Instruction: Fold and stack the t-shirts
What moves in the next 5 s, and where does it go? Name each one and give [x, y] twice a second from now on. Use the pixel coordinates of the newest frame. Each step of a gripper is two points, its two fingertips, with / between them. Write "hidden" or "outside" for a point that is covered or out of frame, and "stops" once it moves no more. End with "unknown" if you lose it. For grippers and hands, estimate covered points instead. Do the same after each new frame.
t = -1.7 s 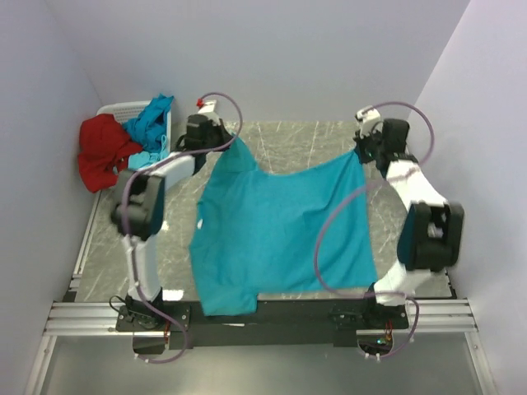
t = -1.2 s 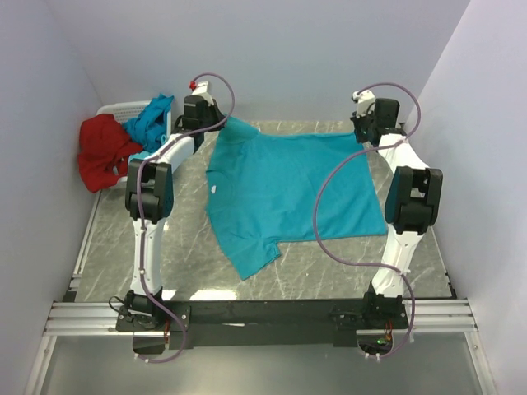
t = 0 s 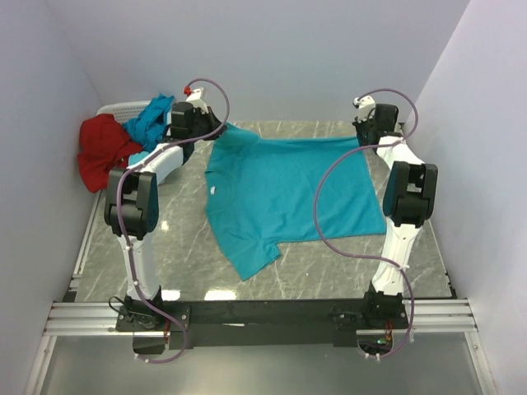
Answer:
robot's left gripper: [226, 128]/[226, 128] [226, 132]/[226, 132] [225, 142]/[225, 142] [224, 150]/[224, 150] [228, 157]/[228, 157] [234, 164]/[234, 164] [235, 174]/[237, 174] [231, 171]/[246, 174] [238, 178]/[250, 179] [242, 180]/[252, 181] [252, 183]/[262, 186]
robot's right gripper: [359, 136]/[359, 136] [363, 138]/[363, 138] [364, 144]/[364, 144] [364, 145]/[364, 145] [363, 160]/[372, 157] [365, 159]/[375, 156] [363, 161]/[373, 158] [360, 158]/[370, 155] [343, 163]/[352, 157] [339, 172]/[347, 167] [341, 173]/[349, 168]

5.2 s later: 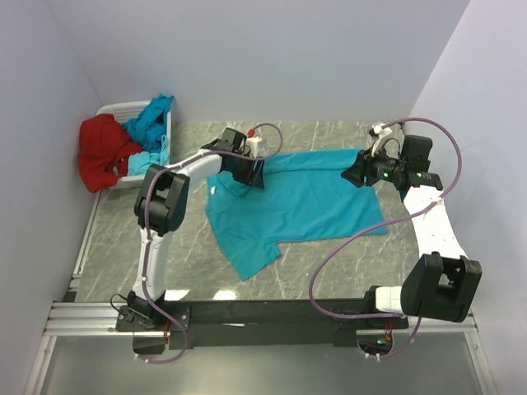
robot's left gripper: [254, 185]/[264, 189] [253, 185]/[265, 194] [264, 180]/[275, 191] [262, 173]/[273, 183] [265, 185]/[275, 193] [239, 170]/[248, 171] [225, 161]/[231, 159] [222, 166]/[227, 164] [220, 163]/[226, 161] [220, 162]/[224, 161] [212, 164]/[219, 161]
robot's right gripper: [341, 174]/[350, 169] [342, 175]/[350, 170] [344, 175]/[352, 171] [346, 175]/[353, 171] [347, 175]/[355, 171] [349, 173]/[357, 171] [360, 157]/[361, 157] [362, 167]/[363, 167] [361, 164]/[365, 164] [360, 149]/[364, 149] [357, 164]/[362, 164]

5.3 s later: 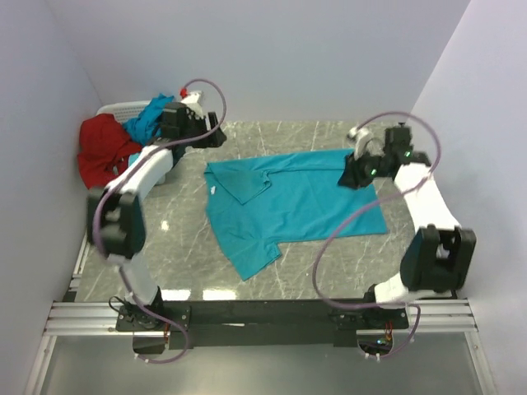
robot's left gripper: [208, 137]/[225, 138] [222, 167]/[241, 187] [246, 270]/[244, 289] [245, 275]/[243, 288] [248, 272]/[247, 281] [246, 271]/[246, 271] stops
robot's right gripper: [338, 184]/[342, 181] [328, 231]/[336, 209] [339, 228]/[346, 210] [342, 230]/[349, 212] [343, 233]/[350, 215] [349, 236]/[356, 218] [382, 241]/[385, 224] [389, 233]/[389, 218] [386, 233]/[385, 221] stops

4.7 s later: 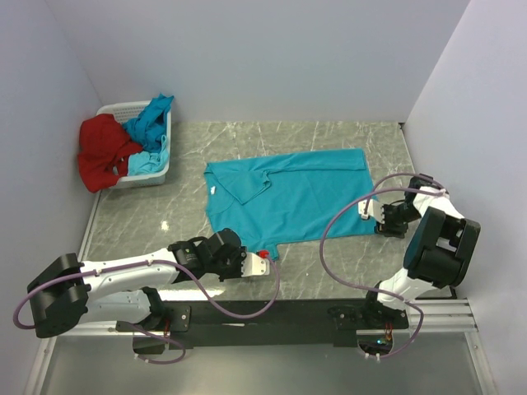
teal t-shirt: [288, 202] [288, 202] [288, 202] [288, 200] [289, 196] [291, 191] [291, 186] stops
robot's left gripper: [244, 269]/[244, 269] [243, 269]/[243, 269] [244, 268]/[244, 268] [245, 249]/[245, 249] [246, 230]/[246, 230] [240, 207]/[240, 207] [235, 181]/[235, 181] [236, 166]/[236, 166] [234, 164]/[234, 164] [237, 161]/[237, 161] [239, 155]/[239, 155]
robot's right gripper: [385, 236]/[384, 223] [383, 237]/[383, 227] [383, 232]/[383, 232] [378, 224]/[378, 224] [378, 207]/[378, 207] [378, 200]/[378, 200] [376, 189]/[376, 189] [374, 183]/[374, 183] [370, 180]/[370, 180] [366, 175]/[377, 171] [363, 174]/[374, 170]

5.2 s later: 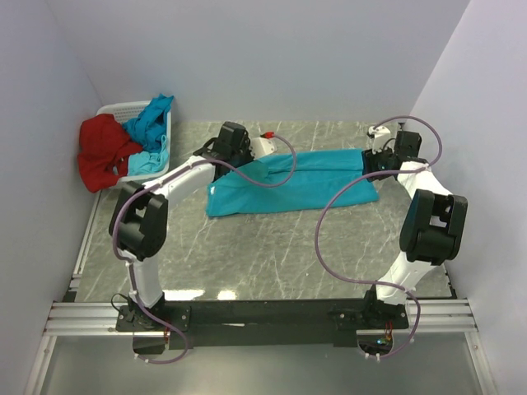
teal t-shirt: [290, 183] [290, 183] [290, 184] [290, 184] [290, 184] [289, 183] [279, 179] [273, 177] [273, 177] [273, 177] [272, 186]
robot's left gripper: [240, 154]/[240, 154] [224, 148]/[238, 164] [195, 140]/[222, 145] [186, 199]/[210, 200] [210, 220]/[220, 210] [215, 214]/[220, 207] [198, 190]/[200, 188] [187, 151]/[203, 143] [163, 161]/[184, 155] [153, 182]/[178, 176] [153, 182]/[178, 176]
robot's right gripper: [363, 174]/[374, 170] [361, 174]/[372, 169] [343, 205]/[349, 195] [332, 211]/[335, 198] [318, 191]/[324, 181] [326, 190]/[333, 181] [326, 188]/[334, 179] [316, 205]/[322, 194] [313, 212]/[317, 200] [318, 214]/[319, 209] [311, 229]/[311, 229]

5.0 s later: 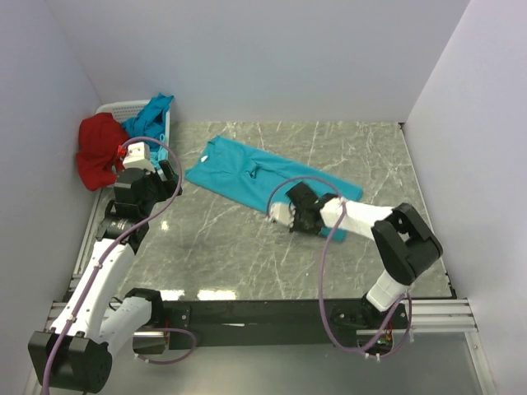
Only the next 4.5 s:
teal t-shirt: [272, 186] [278, 214] [278, 214] [278, 214] [298, 205] [317, 196] [321, 195] [321, 195] [321, 195] [311, 203]
robot's left gripper: [153, 182]/[178, 176] [154, 181]/[179, 177] [157, 182]/[181, 178] [161, 184]/[185, 181] [162, 184]/[186, 181] [167, 186]/[193, 183] [253, 215]/[266, 235] [294, 250]/[291, 277] [310, 255]/[308, 264] [285, 266]/[285, 267]
robot's right gripper: [310, 229]/[310, 229] [287, 243]/[288, 230] [284, 172]/[293, 171] [278, 177]/[285, 178] [283, 177]/[283, 177] [334, 167]/[334, 167] [347, 163]/[354, 163] [342, 175]/[356, 163] [351, 179]/[363, 167] [349, 189]/[360, 176]

